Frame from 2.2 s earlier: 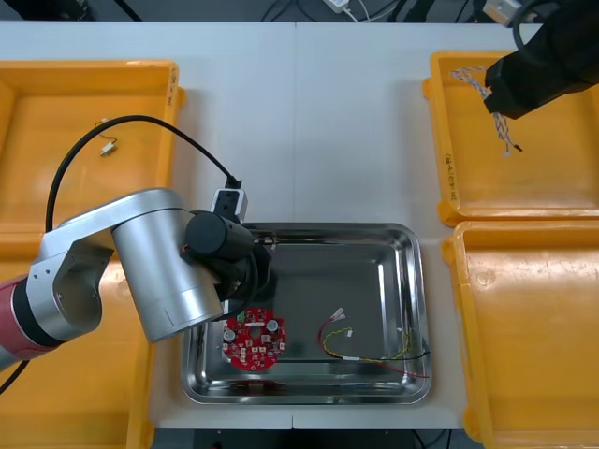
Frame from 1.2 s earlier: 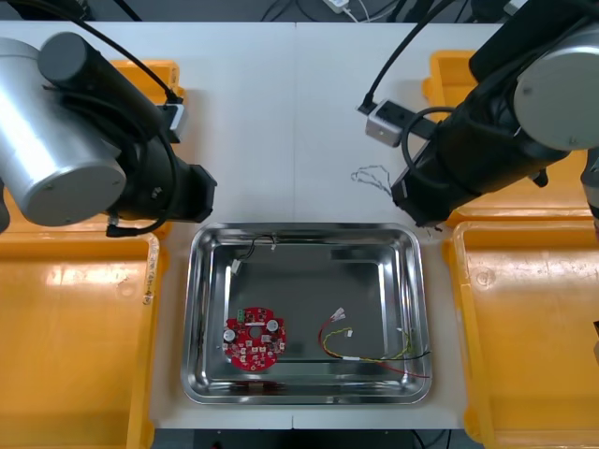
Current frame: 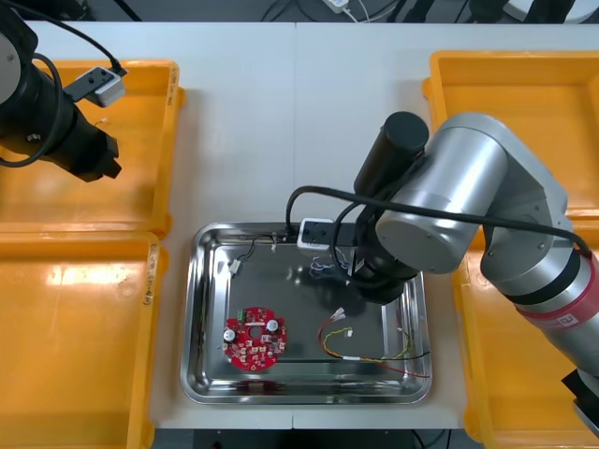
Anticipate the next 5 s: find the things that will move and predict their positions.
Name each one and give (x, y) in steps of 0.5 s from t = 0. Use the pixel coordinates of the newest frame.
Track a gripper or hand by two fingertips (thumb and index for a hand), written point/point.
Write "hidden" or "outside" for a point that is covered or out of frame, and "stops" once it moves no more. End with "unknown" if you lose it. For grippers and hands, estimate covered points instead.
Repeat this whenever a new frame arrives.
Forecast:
left gripper: (116, 153)/(115, 175) (109, 141)/(106, 160) (104, 138)/(100, 155) (112, 137)/(106, 153) (114, 140)/(109, 157) (116, 143)/(110, 161) (116, 145)/(109, 160) (115, 145)/(108, 158) (114, 145)/(108, 155) (112, 147)/(106, 156) (110, 150)/(104, 159)
right gripper: (358, 269)/(360, 279) (347, 266)/(348, 274) (350, 263)/(352, 278) (352, 260)/(356, 283) (357, 263)/(361, 287) (377, 243)/(389, 263) (459, 201)/(482, 217) (505, 182)/(514, 205) (552, 163)/(546, 193) (577, 156)/(565, 190) (588, 157)/(575, 193)

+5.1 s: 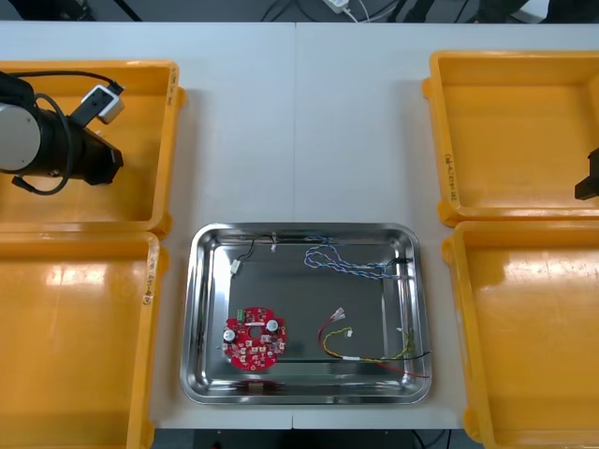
left gripper: (109, 151)/(104, 160) (109, 149)/(104, 158) (129, 135)/(124, 144) (156, 138)/(152, 148) (221, 195)/(217, 205) (262, 233)/(255, 239) (271, 252)/(263, 255) (275, 267)/(265, 268) (274, 271)/(263, 269) (276, 272)/(260, 268) (282, 258)/(264, 253)
right gripper: (590, 157)/(577, 194) (587, 159)/(573, 195) (582, 176)/(569, 210) (580, 186)/(568, 219) stops

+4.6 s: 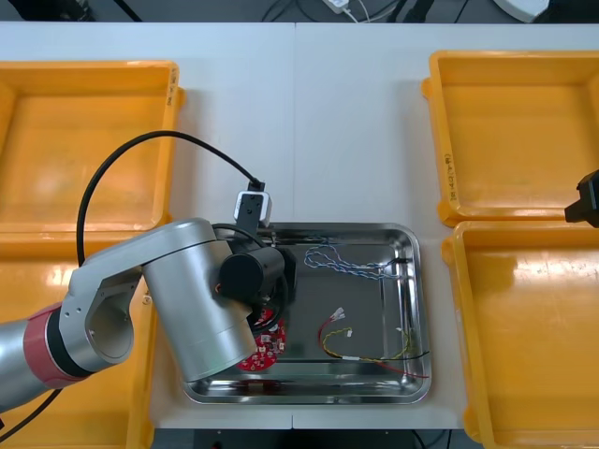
left gripper: (277, 272)/(259, 268) (283, 254)/(265, 250) (251, 223)/(246, 244) (182, 187)/(181, 212) (109, 185)/(112, 211) (29, 204)/(38, 230) (1, 211)/(13, 235) (0, 225)/(7, 249) stops

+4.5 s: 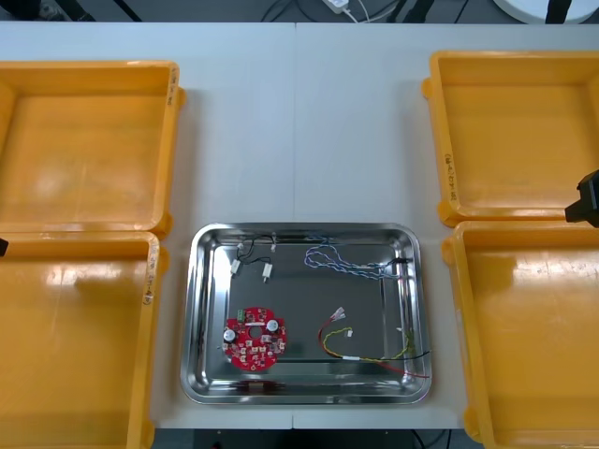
small motor with wire lead: (258, 265) (258, 265) (258, 265) (258, 265) (251, 261) (147, 168) (98, 116) (95, 135) (106, 133) (118, 125) (118, 125)
small motor with wire lead: (248, 254) (248, 254) (248, 254) (248, 254) (227, 237) (131, 156) (87, 110) (73, 124) (62, 135) stops
human hand: outside outside outside outside (216, 242)/(225, 234) (118, 150)/(133, 147) (73, 99)/(93, 100) (68, 113)/(89, 113) (88, 131)/(103, 130) outside outside

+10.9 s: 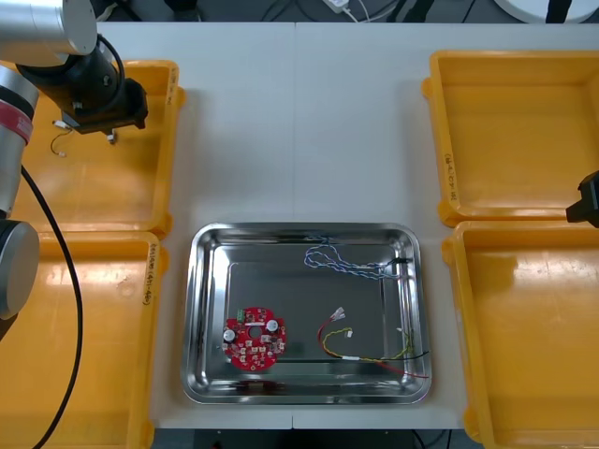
small motor with wire lead: (118, 125) (118, 125) (118, 125) (118, 126) (118, 128) (113, 125) (111, 120) (111, 121) (108, 127) (107, 131) (101, 119)
left gripper: (109, 133)/(141, 127) (94, 138)/(126, 132) (97, 142)/(125, 135) (105, 141)/(119, 137) (106, 142)/(119, 139) (101, 139)/(113, 136) (99, 133)/(111, 130) (97, 134)/(110, 132) (93, 140)/(105, 139) (91, 144)/(103, 143) (88, 132)/(99, 130)

